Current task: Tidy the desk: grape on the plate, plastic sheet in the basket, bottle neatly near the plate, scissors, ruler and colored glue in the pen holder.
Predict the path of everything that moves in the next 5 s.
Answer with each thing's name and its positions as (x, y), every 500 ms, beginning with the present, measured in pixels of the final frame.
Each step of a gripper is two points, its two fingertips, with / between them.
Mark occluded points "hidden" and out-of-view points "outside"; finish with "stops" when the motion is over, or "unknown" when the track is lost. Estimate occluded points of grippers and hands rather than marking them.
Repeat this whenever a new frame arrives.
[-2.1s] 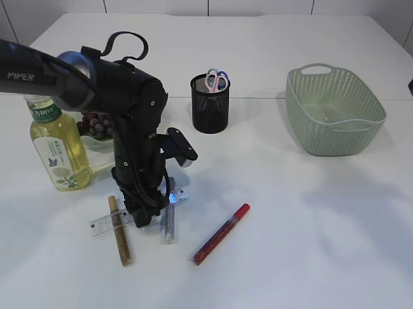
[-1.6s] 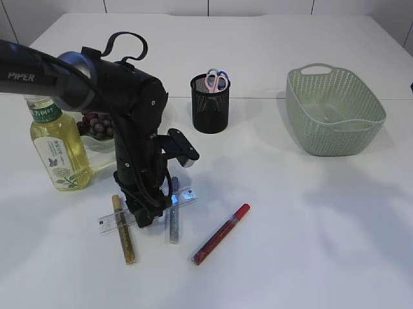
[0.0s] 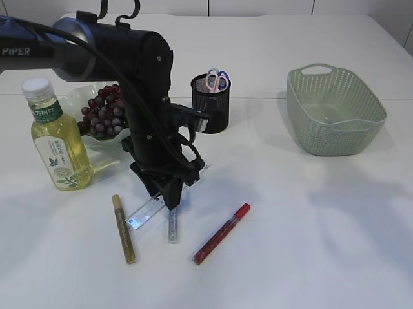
clear plastic ruler: (170, 194) (170, 180) (143, 174) (164, 69) (187, 3) (203, 6) (205, 14) (206, 32) (208, 48) (211, 61) (210, 64)
robot's left gripper: (162, 199)/(174, 206) (164, 185)/(178, 190) (137, 184)/(153, 189) (160, 81)/(176, 85) outside outside (210, 4)/(225, 5) (203, 35)/(217, 36) (209, 51)/(222, 53) (210, 65)/(223, 67) (209, 67)/(222, 68)

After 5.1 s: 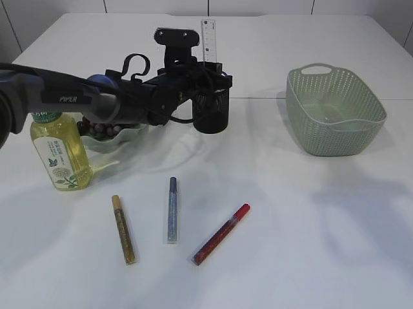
clear plastic ruler: (210, 64) (212, 91) stops
robot's left gripper: (208, 67)/(222, 68) (206, 62)/(223, 62) (201, 40)/(219, 42) (145, 57)/(168, 59) (104, 111)/(131, 109) (90, 173)/(119, 168) (100, 219)/(126, 210) (109, 229)/(133, 220) (116, 229)/(139, 220) (114, 233)/(138, 224) (115, 236)/(137, 228)
robot's right gripper: outside outside outside outside outside outside (410, 138)/outside stops

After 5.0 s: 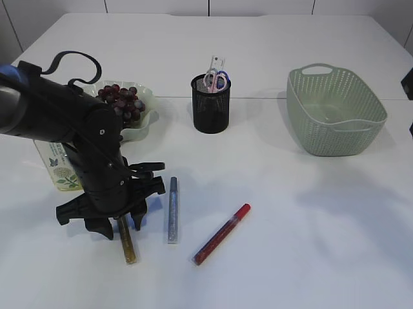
gold glitter glue pen: (124, 229) (124, 229) (124, 230) (122, 229) (118, 227) (113, 224) (113, 232) (115, 238) (147, 164) (179, 90) (205, 34)
robot's left gripper: (115, 236)/(137, 228) (117, 235)/(135, 228) (121, 233)/(131, 230) (122, 233)/(129, 231) (110, 233)/(117, 234) (110, 223)/(116, 225) (98, 257)/(104, 259) (116, 237)/(123, 240) (144, 149)/(151, 151) (184, 60)/(191, 62) (200, 42)/(206, 44)

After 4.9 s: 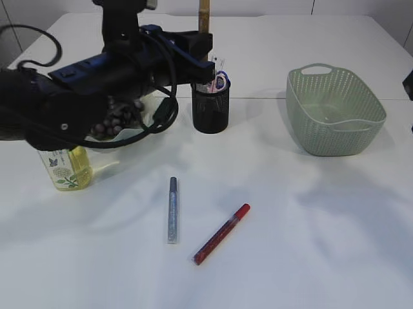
gold glitter glue pen: (204, 33) (209, 38) (214, 42) (212, 60) (206, 88) (203, 98) stops
robot's left gripper: (200, 38)/(206, 39) (206, 31)/(212, 31) (216, 39)/(221, 40) (207, 49)/(213, 50) (207, 57)/(213, 58) (201, 55)/(213, 57) (171, 55)/(186, 56) (140, 136)/(158, 137) (157, 189)/(175, 189) (171, 200)/(189, 199) (169, 207)/(186, 206)
robot's right gripper: (411, 138)/outside outside outside outside outside outside outside outside outside outside outside

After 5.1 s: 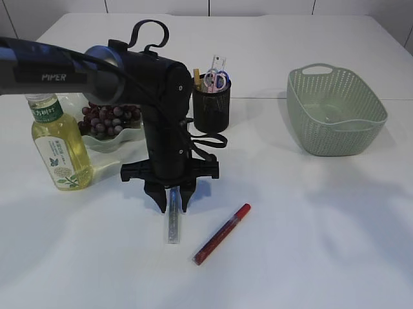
silver glitter glue pen: (173, 211) (173, 211) (174, 210) (165, 200) (159, 179) (172, 130) (194, 64) (203, 23) (202, 35) (204, 47) (206, 71)
robot's left gripper: (169, 209)/(186, 208) (169, 215)/(185, 214) (174, 214)/(178, 214) (159, 216)/(162, 218) (150, 184)/(153, 185) (172, 142)/(174, 143) (201, 43)/(204, 44) (203, 4)/(205, 4) (207, 42)/(210, 42) (209, 54)/(211, 54) (208, 58)/(212, 58)

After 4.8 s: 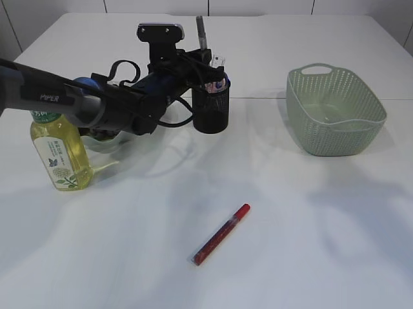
silver glitter glue pen: (205, 53) (208, 91) (209, 98) hidden hidden hidden hidden (209, 98) stops
robot's left gripper: (207, 54)/(210, 54) (207, 56)/(217, 56) (205, 59)/(217, 60) (180, 65)/(194, 68) (184, 150)/(199, 158) (197, 198)/(213, 207) (209, 236)/(227, 250) (210, 239)/(226, 252) (213, 238)/(229, 251) (213, 242)/(229, 255) (214, 244)/(231, 257)

